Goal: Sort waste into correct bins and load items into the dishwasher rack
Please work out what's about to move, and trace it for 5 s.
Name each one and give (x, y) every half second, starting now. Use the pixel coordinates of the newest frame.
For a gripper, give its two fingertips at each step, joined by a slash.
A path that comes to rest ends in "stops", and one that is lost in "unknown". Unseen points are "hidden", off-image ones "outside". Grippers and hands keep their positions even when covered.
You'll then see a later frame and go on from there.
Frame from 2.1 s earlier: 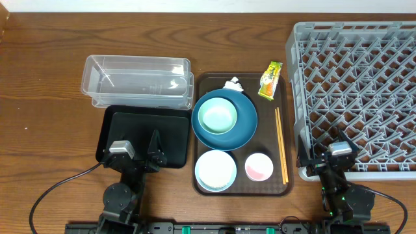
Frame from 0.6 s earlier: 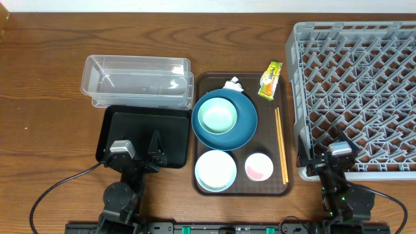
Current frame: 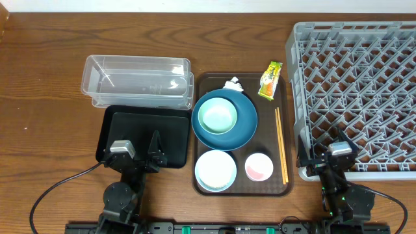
pink cup: (259, 167) (259, 167) (259, 167) (259, 167) (259, 167) (259, 167) (257, 168) (240, 127) (228, 106) stops
robot's left gripper: (125, 135)/(155, 132) (125, 135)/(155, 132) (124, 134)/(155, 131) (141, 129)/(170, 133) (178, 113)/(208, 115) (226, 148)/(250, 159) (243, 162)/(247, 165) (221, 121)/(222, 121) (215, 108)/(215, 108) stops
robot's right gripper: (300, 136)/(336, 130) (300, 136)/(336, 130) (299, 136)/(335, 130) (292, 138)/(320, 133) (300, 124)/(331, 125) (296, 112)/(326, 116) (295, 118)/(325, 122) (287, 116)/(312, 117) (245, 117)/(257, 99) (228, 125)/(233, 103) (234, 117)/(238, 95)

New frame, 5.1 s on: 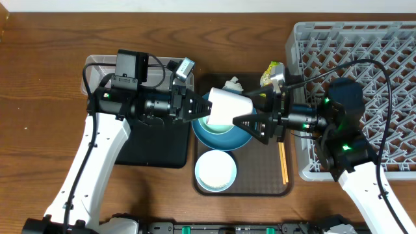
pink cup: (230, 107) (272, 95) (315, 98) (351, 152) (344, 155) (341, 157) hidden (341, 157) stops
mint green bowl: (217, 116) (217, 116) (217, 116) (217, 116) (217, 116) (217, 116) (217, 116) (218, 121) (264, 102) (360, 85) (393, 79)
robot's left gripper: (218, 110)/(218, 110) (214, 109)/(219, 107) (185, 98)/(192, 92) (184, 97)/(191, 91) (184, 98)/(191, 92) (155, 107)/(170, 103) (93, 128)/(127, 116) (88, 128)/(126, 116) stops
robot's right gripper: (234, 120)/(238, 99) (240, 114)/(243, 100) (322, 110)/(335, 116) (352, 157)/(368, 171) (340, 147)/(362, 164) (308, 114)/(330, 119) (246, 112)/(263, 111) (233, 120)/(236, 119) (273, 106)/(273, 106) (407, 93)/(407, 93) (404, 80)/(404, 80)

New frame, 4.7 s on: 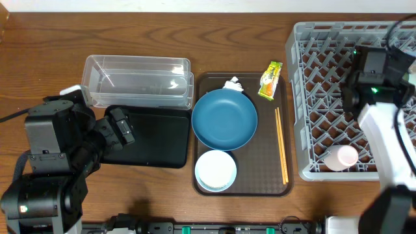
mint green bowl: (408, 81) (382, 78) (369, 77) (365, 77) stops
blue plate: (224, 120) (224, 120) (224, 120) (224, 120) (224, 120) (238, 108) (255, 94) hidden hidden hidden hidden
robot's right gripper: (414, 89)/(414, 89) (390, 77)/(390, 77) (348, 77)/(371, 71) (281, 86)/(305, 81) (246, 115)/(265, 113) (249, 118)/(252, 119) (268, 104)/(268, 104) (413, 67)/(413, 67) outside outside outside

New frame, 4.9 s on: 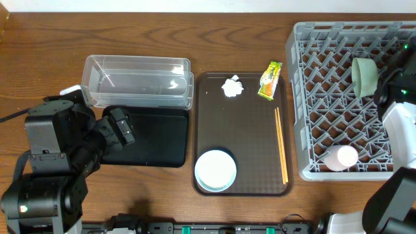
wooden chopstick: (280, 146) (280, 146) (280, 146) (280, 146) (280, 146) (280, 146) (273, 149) (280, 128) (305, 92) (313, 83) (306, 87)
robot's right gripper: outside outside (409, 52)/outside (317, 85)/(340, 80) (250, 115)/(266, 113) (265, 135)/(278, 134) (268, 140)/(273, 140) (268, 126)/(268, 126) (325, 73)/(325, 73) (305, 84)/(317, 83) (262, 124)/(276, 122)

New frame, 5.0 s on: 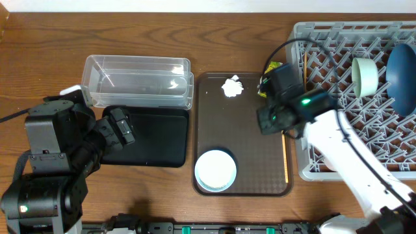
wooden chopstick: (284, 145) (284, 145) (282, 146) (291, 126) (300, 106) (307, 91) stops
robot's right gripper: (262, 124)/(276, 122) (272, 144)/(283, 144) (277, 150)/(283, 150) (272, 141)/(272, 141) (323, 74)/(323, 74) (293, 86)/(309, 85) (231, 101)/(260, 86) (235, 127)/(265, 107) (313, 125)/(358, 116) (322, 140)/(362, 142) (306, 135)/(343, 131)

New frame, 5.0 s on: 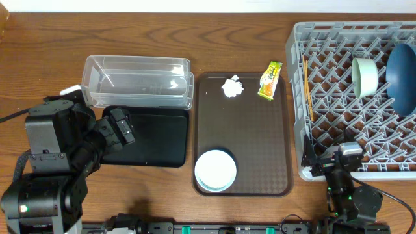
robot's left gripper: (88, 128)/(126, 116) (88, 128)/(126, 116) (90, 129)/(127, 115) (147, 91)/(179, 89) (214, 77)/(241, 86) (225, 88)/(239, 93) (221, 72)/(222, 72) (219, 65)/(240, 73) (231, 88)/(246, 97) (232, 92)/(233, 92) (175, 78)/(178, 78)

